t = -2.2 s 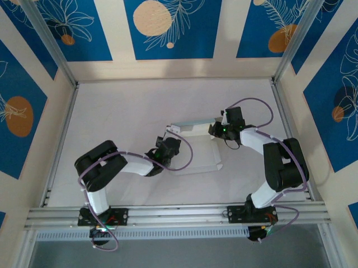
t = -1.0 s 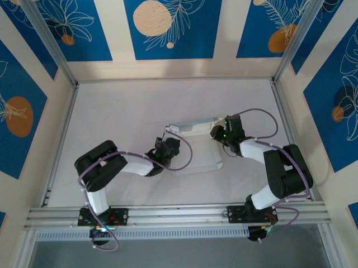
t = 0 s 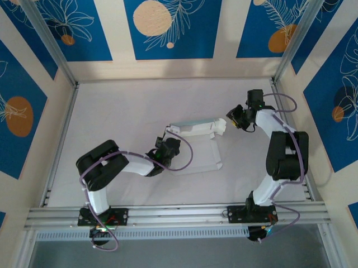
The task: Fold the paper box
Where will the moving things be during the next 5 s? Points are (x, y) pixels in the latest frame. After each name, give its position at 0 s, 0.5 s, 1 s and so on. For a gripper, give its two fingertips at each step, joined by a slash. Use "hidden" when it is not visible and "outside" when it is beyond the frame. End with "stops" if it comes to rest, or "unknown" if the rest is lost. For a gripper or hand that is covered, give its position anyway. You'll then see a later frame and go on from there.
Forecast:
robot's right gripper: (229, 117)/(232, 121) (213, 129)/(216, 134) (219, 127)/(224, 131) (223, 125)/(232, 129) (215, 135)/(226, 137) (213, 136)/(224, 137) (214, 134)/(224, 135) (228, 123)/(237, 121) (225, 144)/(230, 138) (218, 146)/(222, 138) (220, 140)/(222, 134)

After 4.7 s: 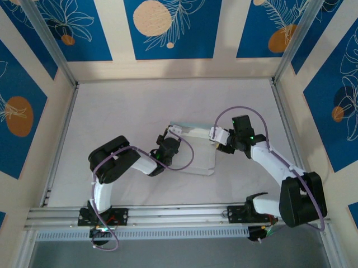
white and mint paper box: (192, 146) (192, 145) (191, 144) (191, 144) (190, 143) (189, 142) (187, 144) (184, 146) (184, 146) (185, 145) (187, 143)
robot's right gripper: (218, 145)/(221, 137) (224, 135)/(225, 131) (226, 129)/(228, 123) (216, 133)/(218, 125) (211, 133)/(215, 125) (208, 132)/(215, 125) (206, 134)/(214, 125) (203, 140)/(211, 130) (202, 140)/(208, 132) (203, 138)/(207, 133) (207, 130)/(208, 129)

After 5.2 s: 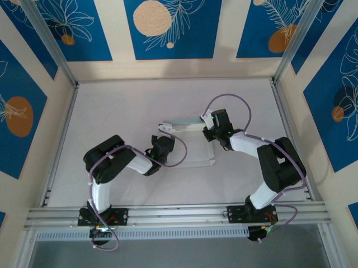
robot's right gripper: (207, 128)/(208, 127) (206, 122)/(208, 121) (201, 127)/(210, 120) (200, 133)/(210, 124) (214, 114)/(224, 111) (223, 113)/(228, 114) (205, 120)/(212, 122) (209, 120)/(211, 121) (205, 128)/(217, 127) (201, 133)/(212, 129) (199, 131)/(210, 128)

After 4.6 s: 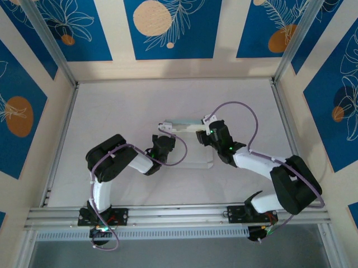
robot's left gripper: (166, 127)/(166, 127) (166, 127)/(166, 127) (164, 126)/(164, 126) (163, 126)/(163, 126) (163, 126)/(163, 126) (165, 126)/(165, 126) (168, 127)/(168, 127) (169, 127)/(169, 127) (161, 132)/(172, 135) (145, 111)/(160, 112) (145, 124)/(156, 129)
robot's right gripper: (200, 131)/(210, 127) (200, 131)/(210, 129) (204, 130)/(207, 129) (204, 125)/(204, 125) (198, 129)/(210, 127) (219, 114)/(222, 115) (205, 121)/(206, 121) (206, 125)/(207, 125) stops

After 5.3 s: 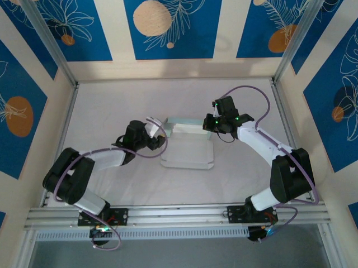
white and mint paper box: (189, 142) (187, 142) (184, 141) (183, 141) (185, 143) (187, 144) (190, 151) (190, 152) (189, 151) (190, 150) (192, 149)
robot's left gripper: (155, 127)/(164, 135) (160, 123)/(166, 129) (164, 124)/(165, 126) (164, 124)/(165, 124) (168, 124)/(168, 124) (170, 125)/(170, 125) (178, 129)/(178, 130) (181, 127)/(181, 127) (181, 127)/(181, 127) (187, 127)/(187, 127) (189, 126)/(189, 126)
robot's right gripper: (205, 125)/(205, 125) (203, 125)/(204, 125) (201, 124)/(201, 124) (199, 126)/(199, 126) (196, 129)/(197, 129) (198, 119)/(208, 125) (201, 129)/(208, 135) (189, 135)/(195, 141) (192, 132)/(198, 139) (197, 126)/(205, 132) (199, 131)/(206, 135)

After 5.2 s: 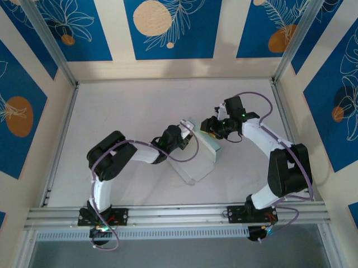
white and mint paper box: (192, 149) (193, 149) (193, 148) (192, 148) (189, 148) (185, 147) (186, 144) (187, 143) (190, 141) (196, 137) (200, 137)
robot's left gripper: (185, 128)/(190, 132) (171, 117)/(178, 121) (178, 118)/(184, 122) (180, 129)/(186, 134) (180, 129)/(187, 135) (164, 125)/(174, 130) (163, 124)/(173, 128) (152, 117)/(163, 120) (144, 118)/(156, 120) (139, 119)/(151, 120) (131, 122)/(144, 121)
robot's right gripper: (201, 130)/(207, 134) (202, 129)/(208, 132) (201, 129)/(206, 132) (200, 129)/(206, 132) (195, 130)/(200, 133) (188, 131)/(194, 134) (195, 124)/(204, 128) (194, 122)/(208, 120) (200, 128)/(204, 127) (215, 130)/(219, 131) (201, 153)/(207, 156)

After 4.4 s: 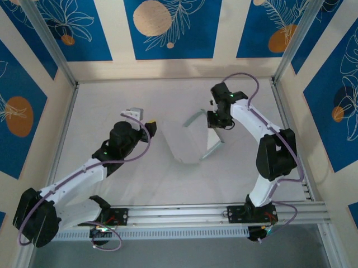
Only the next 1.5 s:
white and mint paper box: (195, 137) (199, 137) (203, 137) (206, 136)
robot's left gripper: (141, 118)/(153, 120) (131, 120)/(144, 120) (137, 137)/(149, 136) (139, 148)/(152, 147)
robot's right gripper: (211, 126)/(215, 126) (205, 149)/(211, 152) (209, 121)/(219, 126) (203, 116)/(212, 121)

